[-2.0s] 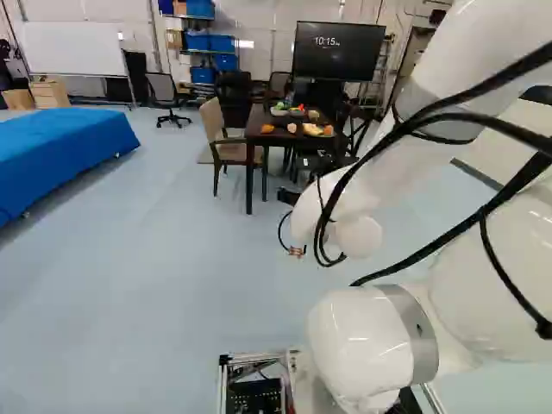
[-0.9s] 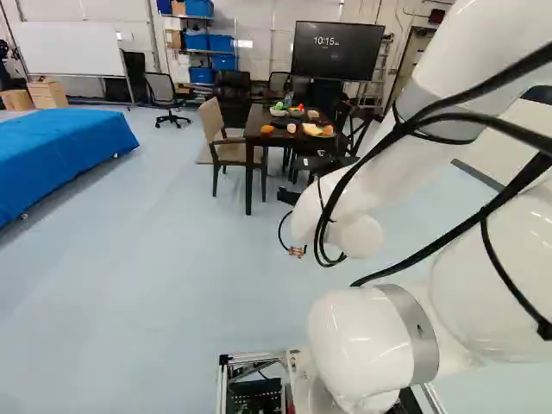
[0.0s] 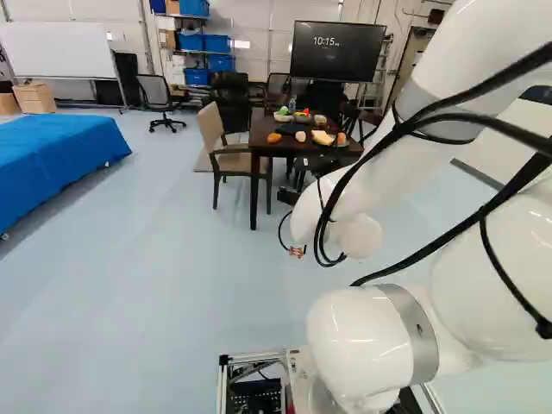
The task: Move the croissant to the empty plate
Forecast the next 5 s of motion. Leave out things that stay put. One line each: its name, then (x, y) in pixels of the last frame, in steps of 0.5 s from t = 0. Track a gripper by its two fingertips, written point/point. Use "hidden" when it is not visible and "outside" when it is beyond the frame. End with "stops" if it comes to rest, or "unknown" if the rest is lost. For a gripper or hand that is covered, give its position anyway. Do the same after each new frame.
golden croissant: (274, 138) (279, 145) (277, 152) (272, 160) (273, 168) (274, 176) (274, 182) (275, 188) stops
robot's right gripper: (285, 190)/(322, 190) (285, 190)/(322, 190) (285, 190)/(322, 190) (285, 190)/(322, 190) (285, 190)/(322, 190) (285, 190)/(322, 190) (285, 190)/(322, 190) (285, 190)/(322, 190) (285, 189)/(322, 188) (281, 179)/(317, 179) (274, 182)/(309, 181)

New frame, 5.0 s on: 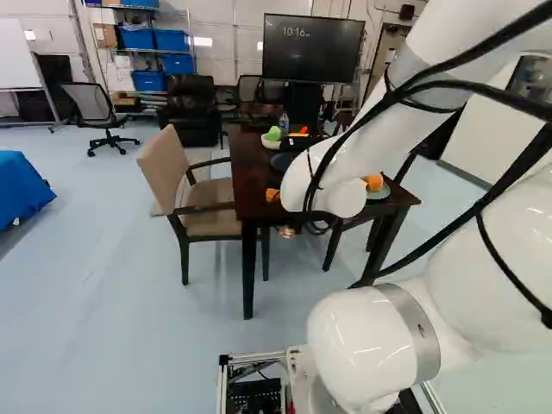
robot's right gripper: (273, 182)/(309, 181) (267, 185)/(302, 183) (263, 186)/(298, 183) (262, 180)/(296, 182) (256, 178)/(290, 180) (257, 178)/(292, 180) (253, 177)/(289, 179) (248, 175)/(283, 185) (253, 173)/(285, 188) (258, 174)/(290, 189) (258, 175)/(291, 187)

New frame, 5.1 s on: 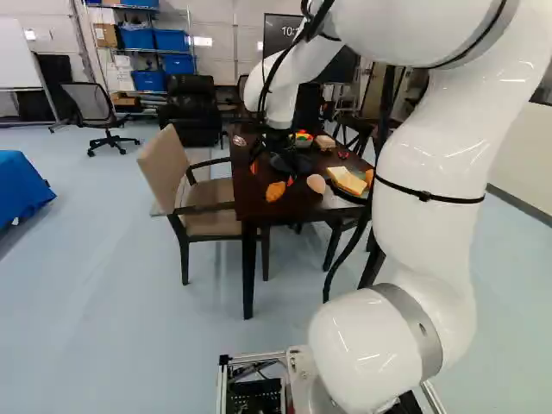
golden croissant: (275, 191) (275, 191) (275, 191) (275, 191) (275, 191) (274, 191) (272, 191) (271, 191) (271, 183) (274, 173) (278, 165)
robot's right gripper: (258, 175)/(290, 186) (262, 185)/(294, 195) (260, 183)/(291, 194) (260, 187)/(290, 198) (260, 187)/(290, 198) (262, 187)/(285, 196) (265, 190)/(281, 196) (266, 190)/(280, 196) (266, 182)/(280, 188) (268, 173)/(282, 179) (274, 164)/(288, 170)

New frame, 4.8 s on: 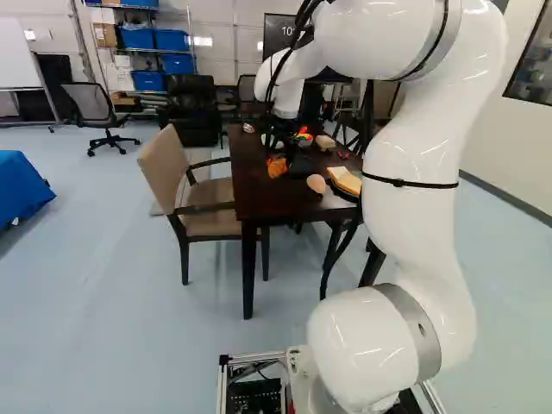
golden croissant: (277, 168) (279, 161) (283, 157) (292, 154) (292, 152) (292, 154) (288, 158) (287, 161) stops
robot's right gripper: (272, 168)/(286, 174) (274, 161)/(288, 167) (278, 156)/(290, 162) (289, 153)/(301, 158) (288, 151)/(300, 156) (288, 153)/(299, 158) (285, 157)/(296, 162) (284, 160)/(295, 165) (278, 155)/(301, 166) (279, 153)/(302, 163) (283, 149)/(307, 160)

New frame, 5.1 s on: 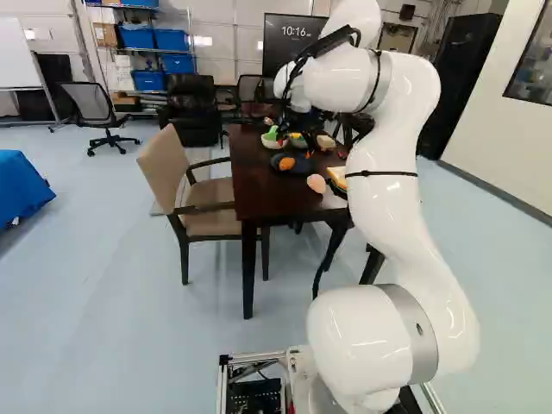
robot's right gripper: (283, 148)/(308, 159) (286, 144)/(312, 156) (287, 145)/(314, 157) (286, 145)/(314, 157) (285, 147)/(313, 159) (283, 149)/(312, 162) (282, 154)/(311, 166) (280, 161)/(311, 171) (280, 170)/(313, 177) (282, 178)/(316, 182) (283, 185)/(319, 186)

